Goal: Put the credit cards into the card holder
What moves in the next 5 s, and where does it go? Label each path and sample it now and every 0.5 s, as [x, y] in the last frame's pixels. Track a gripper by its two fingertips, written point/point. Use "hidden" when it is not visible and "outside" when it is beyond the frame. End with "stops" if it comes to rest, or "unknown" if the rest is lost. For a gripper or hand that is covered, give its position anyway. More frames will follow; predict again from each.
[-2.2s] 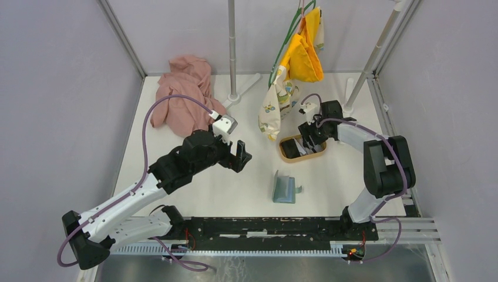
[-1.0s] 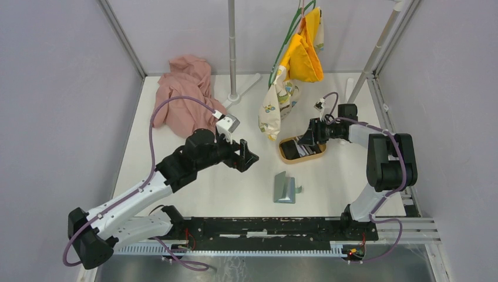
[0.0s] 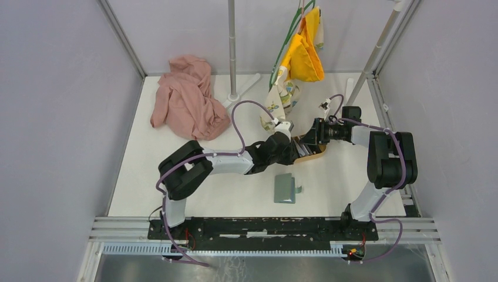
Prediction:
robot's left gripper: [295, 155]/[296, 156] [301, 152]/[303, 152] [303, 151]/[306, 151] [304, 149]/[308, 149] [305, 148]/[310, 149] [304, 148]/[308, 148] [290, 146]/[294, 147] [258, 144]/[267, 148] [241, 158]/[250, 161] stops
robot's right gripper: [299, 142]/[305, 141] [299, 142]/[305, 141] [299, 142]/[304, 141] [299, 142]/[305, 141] [302, 141]/[308, 140] [303, 142]/[311, 140] [308, 140]/[317, 133] [303, 152]/[311, 133] [301, 151]/[312, 134] [305, 147]/[316, 130] [313, 140]/[323, 127]

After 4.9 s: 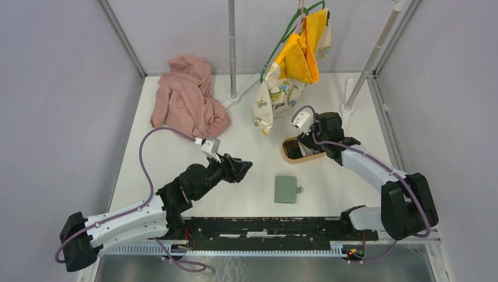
robot's right gripper: [312, 141]/[322, 127] [320, 138]/[329, 129] [323, 138]/[325, 136] [322, 133]/[322, 133] [325, 131]/[325, 131] [325, 134]/[325, 133] [323, 140]/[325, 139] [323, 136]/[323, 136] [321, 135]/[321, 135] [314, 140]/[315, 140] [312, 140]/[314, 140]

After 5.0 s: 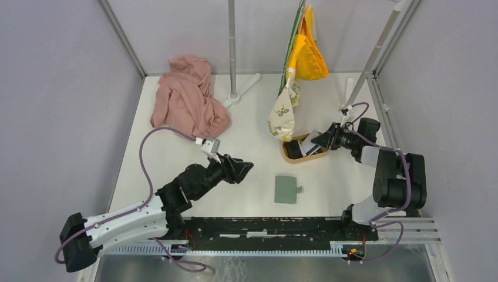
silver credit card: [311, 141] [314, 139] [319, 138] [328, 133] [323, 134] [301, 157] [285, 173] [282, 171] [282, 171] [287, 167] [297, 153]
robot's left gripper: [243, 160]/[252, 163] [243, 159]/[252, 162] [243, 159]/[251, 162] [243, 159]/[251, 163] [246, 162]/[258, 171] [258, 170]/[270, 181] [275, 171]/[282, 180] [283, 175]/[283, 175] [281, 174]/[281, 174] [283, 176]/[283, 176] [265, 173]/[278, 181]
robot's right gripper: [312, 140]/[314, 139] [317, 137]/[319, 137] [325, 137]/[325, 137] [334, 130]/[334, 130] [323, 132]/[323, 132] [293, 161]/[293, 161] [289, 170]/[289, 170] [288, 172]/[286, 165] [286, 171]/[284, 165] [285, 168]/[285, 168] [298, 150]/[298, 150]

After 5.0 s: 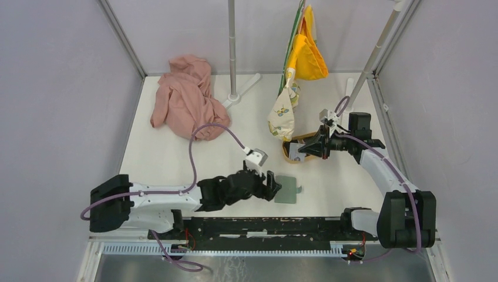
green card holder: [286, 189] hidden hidden hidden [280, 185] [279, 185] [279, 184] [277, 179] [275, 173] hidden hidden
robot's left gripper: [266, 177]/[280, 184] [278, 187]/[296, 197] [282, 190]/[300, 200] [282, 191]/[290, 196] [269, 179]/[269, 179] [263, 185]/[278, 199] [275, 186]/[288, 201] [273, 186]/[281, 196] [269, 178]/[273, 181] [264, 164]/[266, 166] [261, 149]/[264, 151]

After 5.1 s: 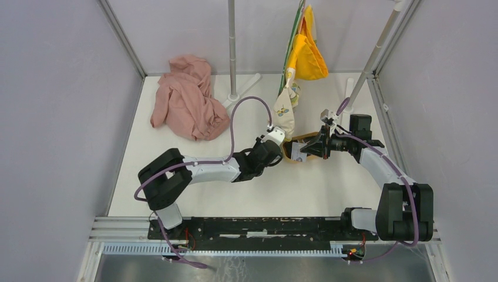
green card holder: hidden [272, 142] [271, 142] [270, 143] [269, 145] [269, 152] [269, 176] [269, 195] hidden hidden hidden
robot's left gripper: [261, 148]/[264, 150] [261, 144]/[261, 144] [266, 142]/[269, 145] [262, 144]/[270, 154] [267, 152]/[267, 152] [265, 166]/[265, 166] [290, 193]/[297, 197] [266, 184]/[280, 197] [256, 189]/[269, 206] [265, 191]/[269, 196] [266, 184]/[266, 184]

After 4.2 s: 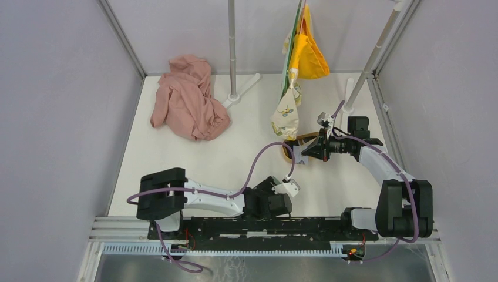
green card holder: hidden hidden [266, 176] [261, 165] [258, 165] [255, 167] [254, 167] [256, 169] stops
silver credit card: [300, 155] [300, 155] [300, 155] [287, 164] [279, 165] [272, 157] [272, 158] [263, 166] [257, 171] stops
robot's left gripper: [262, 189]/[273, 203] [267, 190]/[267, 191] [263, 177]/[263, 177] [251, 163]/[251, 163] [243, 165]/[243, 165] [236, 169]/[236, 169] [235, 171]/[235, 171] [236, 175]/[236, 175] [236, 177]/[243, 177] [242, 168]/[247, 168] [245, 171]/[253, 170]
robot's right gripper: [302, 152]/[302, 152] [302, 152]/[302, 152] [302, 152]/[302, 152] [287, 161]/[287, 161] [281, 161]/[281, 161] [271, 151]/[271, 151] [274, 153]/[274, 153] [265, 162]/[265, 162] [258, 167]/[258, 167] stops

